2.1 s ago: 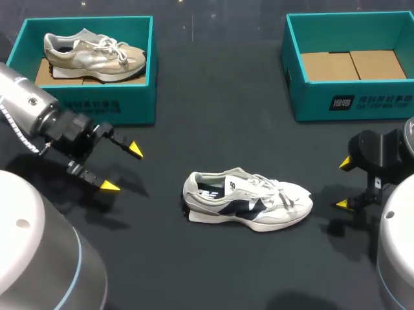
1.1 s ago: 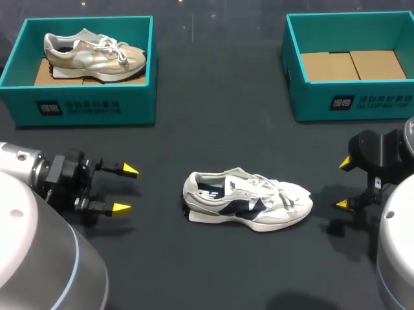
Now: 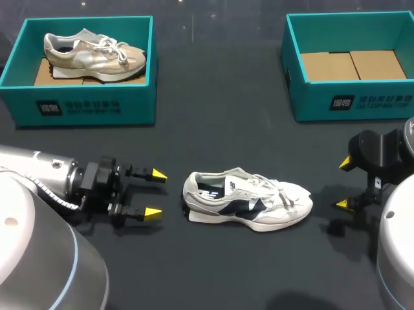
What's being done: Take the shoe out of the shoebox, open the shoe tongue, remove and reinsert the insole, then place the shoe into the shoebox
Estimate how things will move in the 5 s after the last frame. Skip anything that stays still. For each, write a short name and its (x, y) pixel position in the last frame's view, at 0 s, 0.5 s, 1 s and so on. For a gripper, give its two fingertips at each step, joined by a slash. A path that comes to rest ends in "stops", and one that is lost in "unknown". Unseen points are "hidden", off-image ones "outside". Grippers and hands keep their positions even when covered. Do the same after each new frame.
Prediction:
robot's left gripper: (165, 183)/(161, 212) (179, 183)/(175, 212) (188, 182)/(185, 210) (197, 183)/(194, 212) (202, 185)/(199, 213) (207, 187)/(205, 215) (212, 188)/(210, 215) stops
robot's right gripper: (340, 206)/(342, 173) (340, 206)/(342, 173) (340, 206)/(342, 173) (340, 206)/(342, 173) (340, 206)/(342, 173) (340, 206)/(342, 173) (340, 206)/(342, 173) (340, 206)/(342, 173) (340, 206)/(342, 173) (337, 205)/(341, 173) (296, 190)/(317, 168)

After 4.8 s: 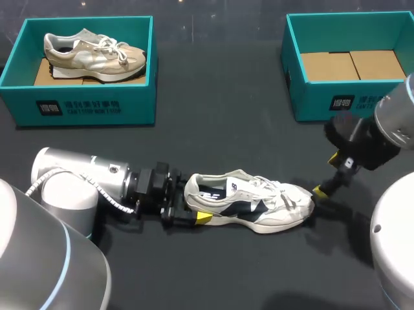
robot's right gripper: (316, 194)/(330, 168) (286, 190)/(316, 173) (258, 190)/(298, 184) (238, 194)/(279, 195) (224, 183)/(264, 180) (216, 189)/(254, 184) (217, 194)/(251, 186) (227, 195)/(253, 185) (233, 198)/(258, 186) (242, 195)/(258, 186) (247, 193)/(262, 187)

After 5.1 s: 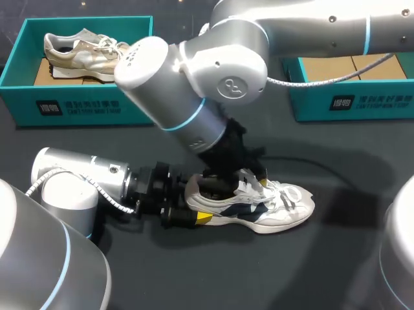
robot's right gripper: (248, 192)/(263, 187) (255, 190)/(262, 188) (265, 188)/(266, 187) (274, 187)/(275, 187) (287, 187)/(289, 188) (292, 192)/(308, 194) (294, 195)/(318, 195) (298, 181)/(319, 181) (273, 159)/(294, 154) (239, 153)/(241, 151) (225, 158)/(225, 158)

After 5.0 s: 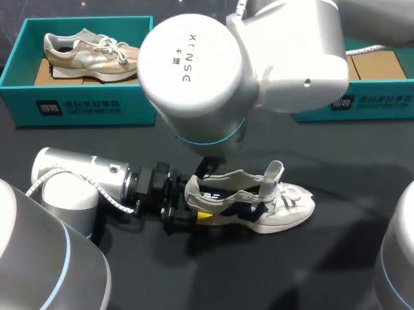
robot's right gripper: (225, 158)/(225, 158) (206, 180)/(206, 180) (213, 187)/(213, 187) (214, 189)/(214, 189) (219, 192)/(219, 192) (231, 194)/(231, 194) (240, 199)/(242, 191) (240, 209)/(242, 198) (242, 212)/(242, 212) (239, 207)/(239, 207) (245, 197)/(245, 196)

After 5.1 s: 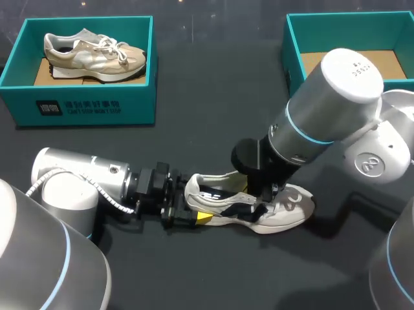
robot's right gripper: (246, 195)/(246, 195) (238, 194)/(238, 194) (237, 201)/(238, 193) (238, 208)/(240, 196) (237, 210)/(238, 204) (237, 209)/(237, 205) (241, 199)/(241, 197) (247, 192)/(247, 191) (253, 190)/(253, 189) (246, 192)/(246, 187) (237, 194)/(240, 182)

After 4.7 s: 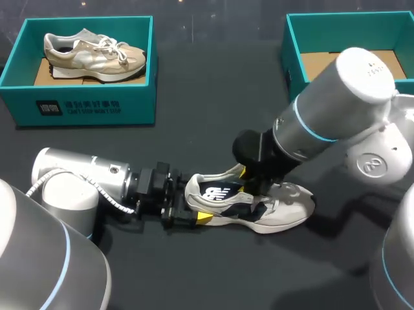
robot's right gripper: (241, 193)/(242, 182) (237, 198)/(240, 185) (235, 203)/(238, 193) (233, 203)/(233, 203) (237, 200)/(237, 200) (246, 194)/(246, 194) (237, 196)/(237, 195) (232, 206)/(236, 195) (232, 212)/(237, 198) (233, 213)/(234, 210) (234, 207)/(234, 206)

